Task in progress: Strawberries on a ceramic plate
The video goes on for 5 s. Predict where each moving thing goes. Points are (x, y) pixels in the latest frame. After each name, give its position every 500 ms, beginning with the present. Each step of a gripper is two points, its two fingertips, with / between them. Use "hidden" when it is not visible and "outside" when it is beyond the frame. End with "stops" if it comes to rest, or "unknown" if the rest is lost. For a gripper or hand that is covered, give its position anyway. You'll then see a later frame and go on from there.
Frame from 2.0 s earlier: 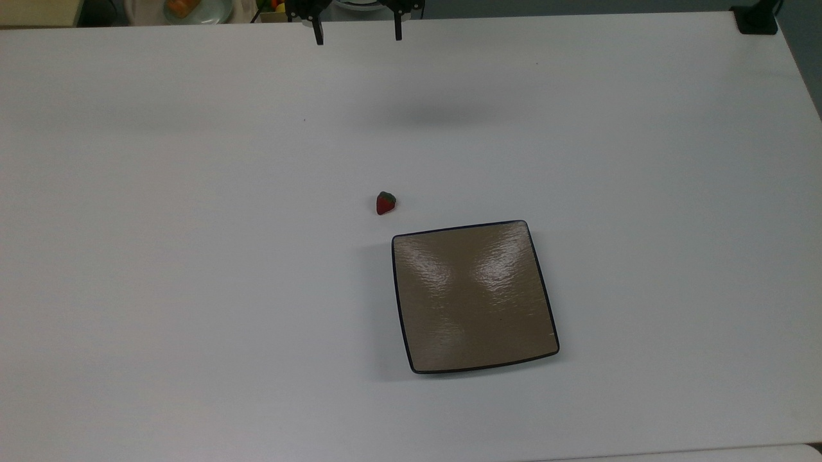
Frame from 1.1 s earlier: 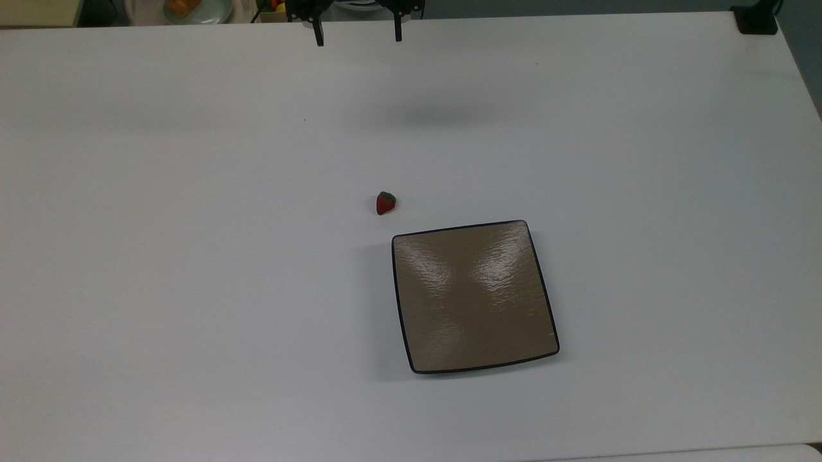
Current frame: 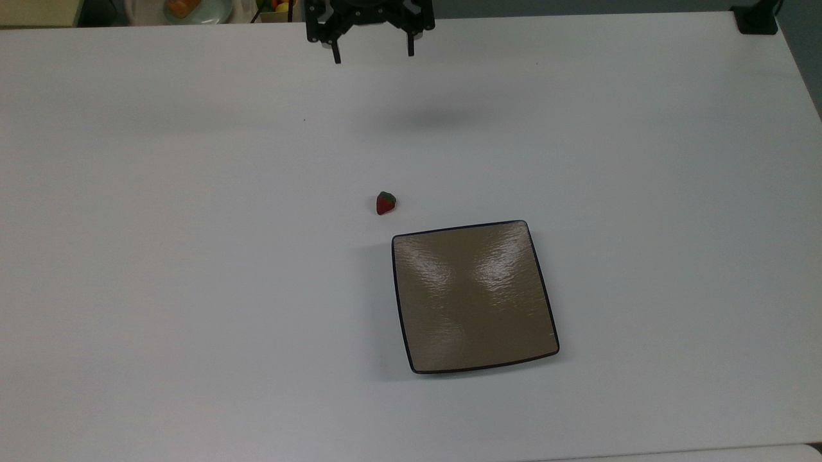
red strawberry: (385, 203) (385, 203) (385, 203) (385, 203) (385, 203) (385, 203) (385, 203) (383, 202) (376, 193) (367, 144) (375, 106)
gripper: (341, 59)/(407, 53) (349, 85)/(412, 77) (352, 121)/(412, 113) (364, 155)/(422, 147) (371, 174)/(426, 165) (368, 192)/(422, 183) (361, 204)/(410, 195) (374, 206)/(394, 202) (369, 202)/(387, 199) (354, 143)/(374, 141) (363, 103)/(386, 99)

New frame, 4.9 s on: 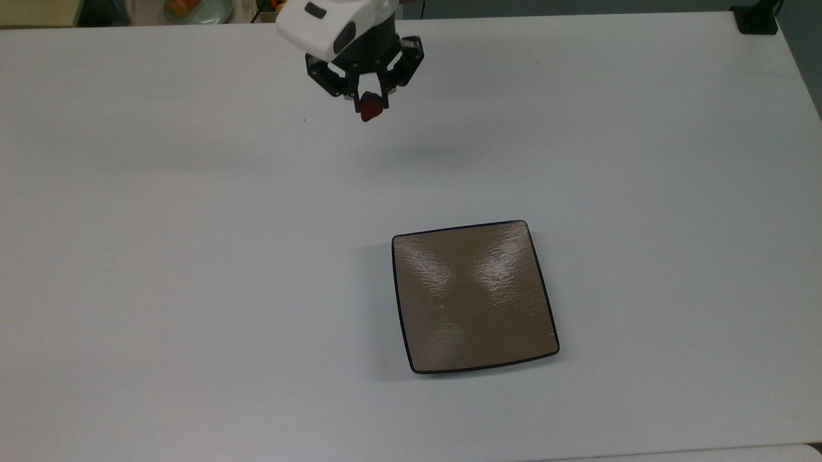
red strawberry: (371, 107) (388, 105) (421, 168) (461, 239) (477, 283) (479, 308) stops
gripper: (360, 106)/(382, 103) (376, 103)/(399, 99) (408, 166)/(432, 160) (450, 237)/(473, 232) (467, 285)/(488, 280) (466, 293)/(499, 284) (450, 270)/(513, 254) (390, 149)/(459, 132) (312, 36)/(385, 28) outside (314, 17)/(385, 12)

